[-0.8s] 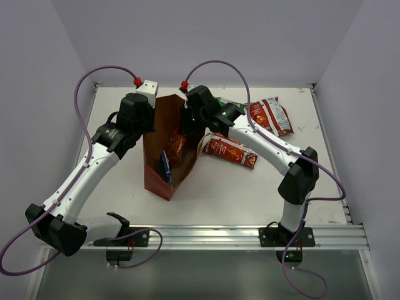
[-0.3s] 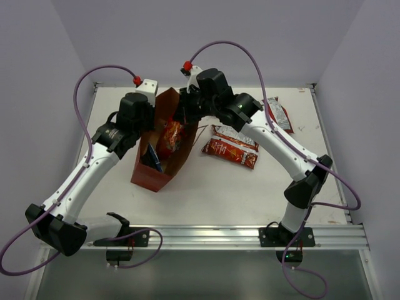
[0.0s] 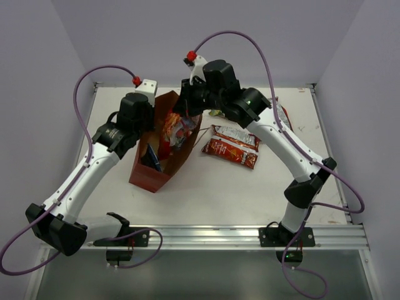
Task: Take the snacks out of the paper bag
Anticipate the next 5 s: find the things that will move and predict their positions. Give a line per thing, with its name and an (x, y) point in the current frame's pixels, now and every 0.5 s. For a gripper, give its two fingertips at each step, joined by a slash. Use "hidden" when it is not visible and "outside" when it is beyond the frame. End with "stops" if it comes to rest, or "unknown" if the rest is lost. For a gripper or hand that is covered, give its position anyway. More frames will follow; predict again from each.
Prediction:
red-brown paper bag: (164, 142) (163, 139) (162, 136) (162, 131) stops
large red cookie bag: (176, 132) (213, 128) (250, 124) (207, 171) (203, 187) (210, 189) stops
blue potato chip bag: (151, 159) (157, 157) (162, 154) (163, 146) (163, 145) (164, 146) (165, 148) (165, 148) (165, 147) (165, 146) (165, 140)
robot's left gripper: (148, 118)/(148, 118) (147, 119)/(147, 119) (145, 112)/(145, 112) (142, 107)/(142, 107) (144, 106)/(144, 106) (146, 105)/(146, 105) (146, 105)/(146, 105) (147, 106)/(147, 106) (147, 106)/(147, 106) (149, 106)/(149, 106) (149, 110)/(149, 110)
robot's right gripper: (174, 108)/(174, 108) (216, 68)/(216, 68) (249, 104)/(249, 104) (200, 158)/(200, 158) (221, 178)/(221, 178) (218, 160)/(237, 157) (204, 100)/(224, 96) (164, 122)/(182, 119) (163, 136)/(179, 134) (168, 139)/(169, 139) (165, 129)/(165, 129)

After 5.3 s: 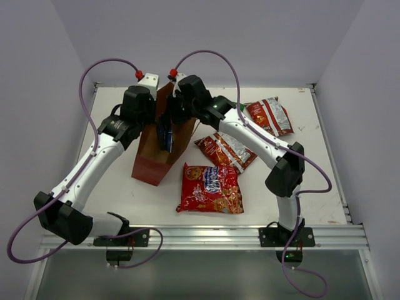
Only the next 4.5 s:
red-brown paper bag: (162, 135) (162, 137) (160, 135) (159, 126) stops
blue potato chip bag: (165, 133) (172, 97) (227, 76) (270, 158) (282, 150) (268, 166) (268, 170) stops
robot's left gripper: (149, 112)/(149, 112) (149, 114)/(149, 114) (148, 115)/(148, 115) (147, 107)/(147, 107) (150, 103)/(150, 103) (144, 102)/(153, 101) (126, 101)/(150, 97) (84, 111)/(114, 105) (73, 135)/(104, 129) (74, 135)/(105, 129)
robot's right gripper: (163, 119)/(163, 119) (174, 84)/(174, 84) (234, 59)/(234, 59) (280, 146)/(280, 146) (293, 136)/(293, 136) (278, 167)/(287, 182) (297, 141)/(314, 159) (309, 116)/(336, 126) (325, 141)/(354, 149) (329, 146)/(359, 153)

